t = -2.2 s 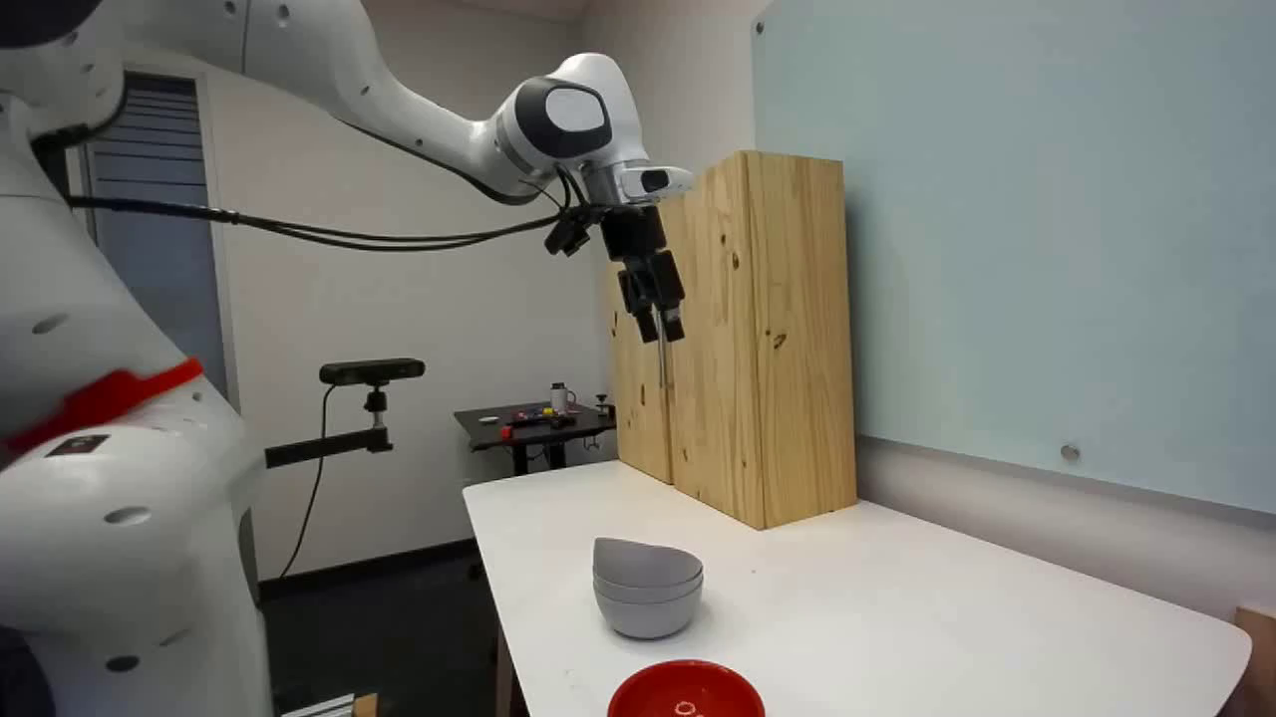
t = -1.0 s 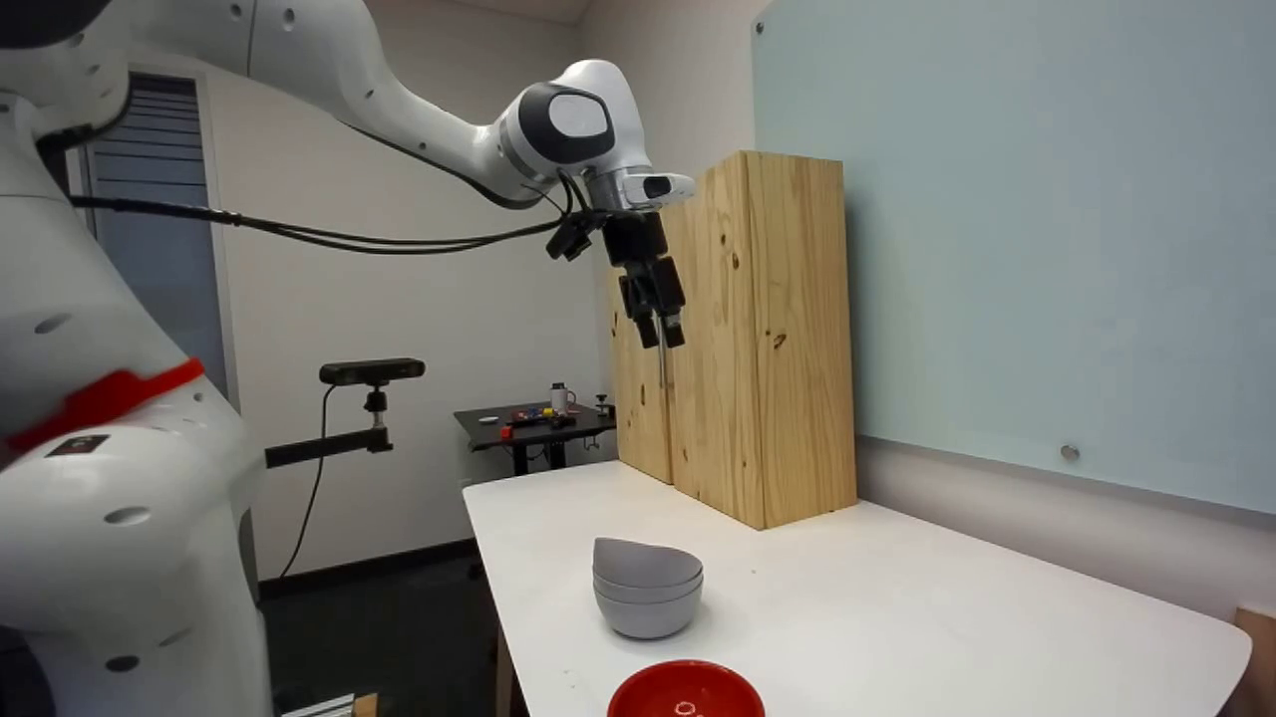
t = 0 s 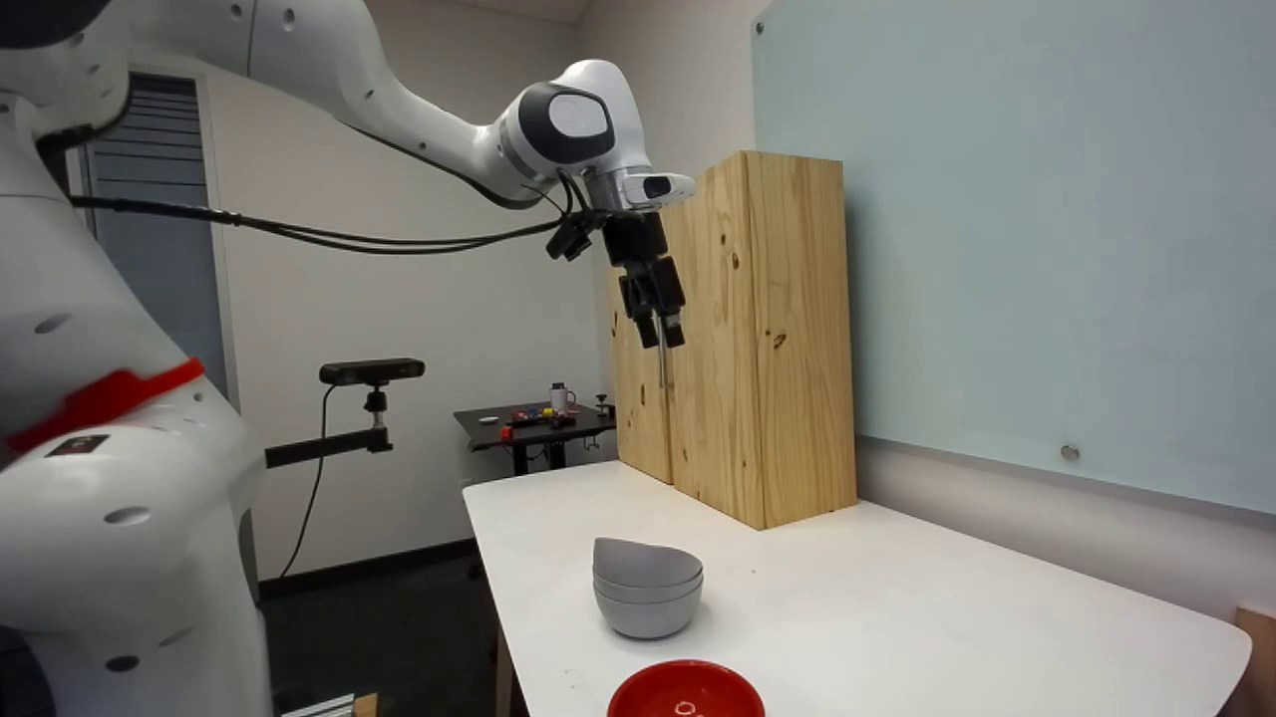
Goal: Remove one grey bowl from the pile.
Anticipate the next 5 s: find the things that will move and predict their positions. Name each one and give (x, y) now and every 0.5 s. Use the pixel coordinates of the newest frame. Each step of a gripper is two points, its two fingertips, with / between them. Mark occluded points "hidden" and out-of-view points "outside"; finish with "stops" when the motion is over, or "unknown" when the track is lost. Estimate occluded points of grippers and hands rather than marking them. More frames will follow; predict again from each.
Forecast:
grey bowl: (648, 576) (648, 576) (648, 576) (648, 576) (648, 576) (648, 576) (648, 576) (647, 575) (645, 570) (643, 557) (635, 542)
grey bowl: (648, 590) (648, 590) (648, 590) (648, 590) (648, 590) (648, 590) (648, 590) (647, 589) (645, 584) (645, 572) (635, 563)
grey bowl: (648, 603) (648, 603) (648, 603) (648, 603) (648, 603) (648, 603) (648, 603) (647, 603) (645, 598) (645, 586) (635, 577)
gripper: (679, 343)/(655, 344) (679, 343)/(655, 344) (687, 346)/(663, 347) (715, 410)/(691, 400) (695, 464)/(678, 440) (666, 516)/(651, 486) (661, 525)/(643, 496) (663, 533)/(644, 503) (648, 545)/(637, 516) (626, 540)/(622, 519) (624, 538)/(623, 530)

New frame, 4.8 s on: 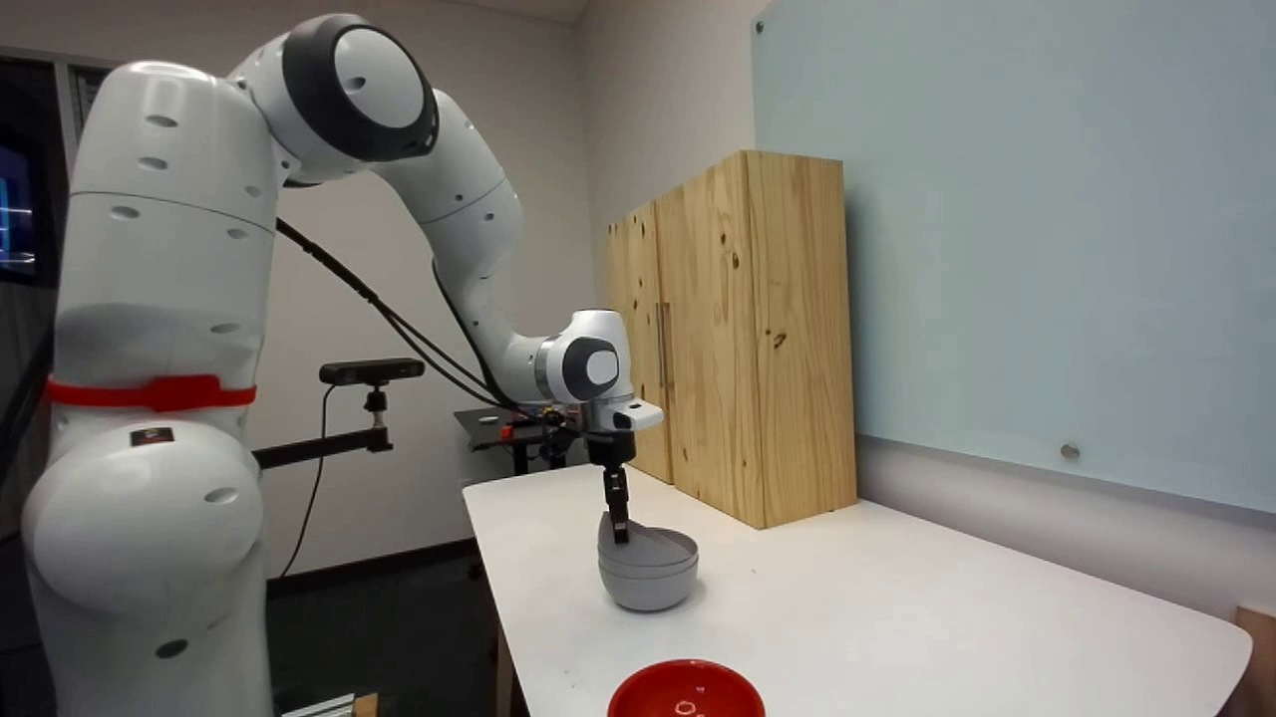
grey bowl: (646, 550) (620, 531) (617, 537) (611, 525) (628, 497) (670, 468) (727, 464) (747, 493) (755, 546) (752, 559) (764, 574)
grey bowl: (648, 566) (616, 560) stops
grey bowl: (648, 580) (616, 572) stops
gripper: (623, 538)/(621, 526) (625, 534)/(625, 533) (621, 543)/(621, 542) (619, 530)/(619, 529) (615, 492)/(615, 491) (675, 461)/(675, 460) (744, 461)/(743, 460) (761, 496)/(761, 495) (770, 546)/(769, 545) (779, 555)/(778, 554) (794, 569)/(792, 568)

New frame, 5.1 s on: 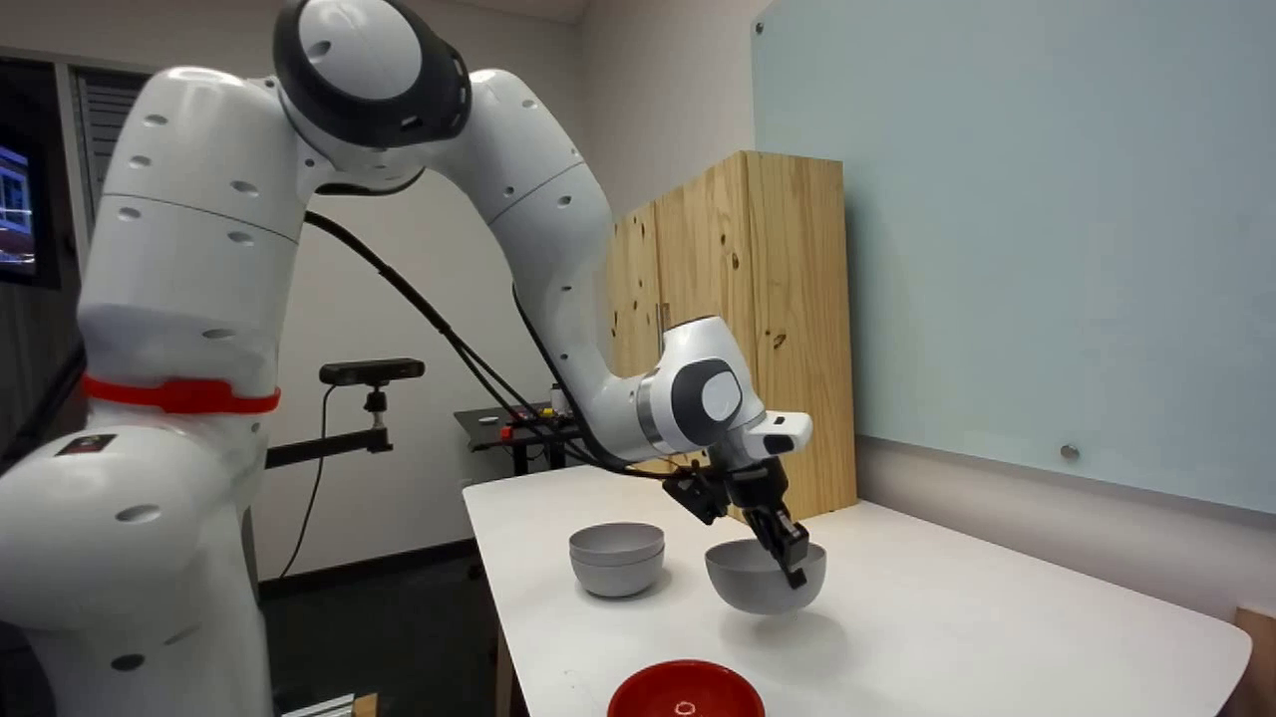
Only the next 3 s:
grey bowl: (766, 576) (768, 593) (770, 610) (772, 621) stops
gripper: (797, 579)/(795, 577) (812, 646)/(806, 642) (807, 636)/(777, 617) (772, 537)/(733, 527) (704, 474)/(676, 467) (706, 461)/(680, 454) unknown

